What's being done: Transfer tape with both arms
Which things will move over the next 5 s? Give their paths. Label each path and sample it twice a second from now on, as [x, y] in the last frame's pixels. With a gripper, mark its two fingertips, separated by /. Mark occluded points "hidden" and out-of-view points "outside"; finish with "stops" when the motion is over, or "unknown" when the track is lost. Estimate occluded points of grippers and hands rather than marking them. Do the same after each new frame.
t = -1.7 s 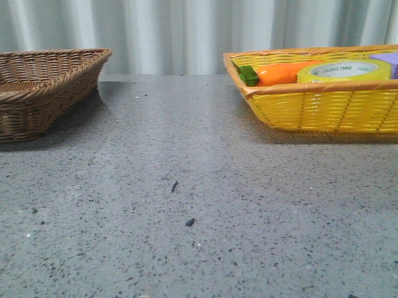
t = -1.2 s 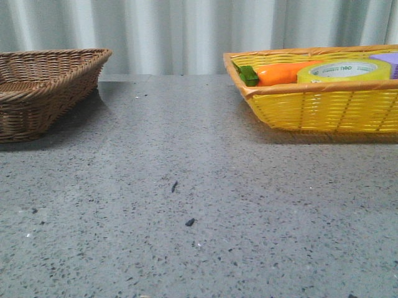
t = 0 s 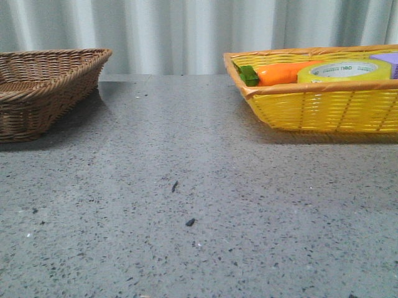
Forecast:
yellow tape roll: [344, 87] [344, 87] [344, 87] [344, 87] [342, 78] [340, 70] [326, 52] [258, 75] [190, 97] [177, 102] [177, 102]

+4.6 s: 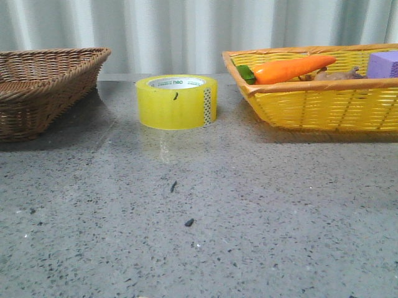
yellow tape roll: [177, 102] [177, 102] [176, 98] [176, 96] hidden hidden [3, 86] stops
left gripper: outside [132, 54]/[170, 45] [137, 75]/[163, 70] [139, 87]/[159, 85] outside outside outside outside outside outside outside

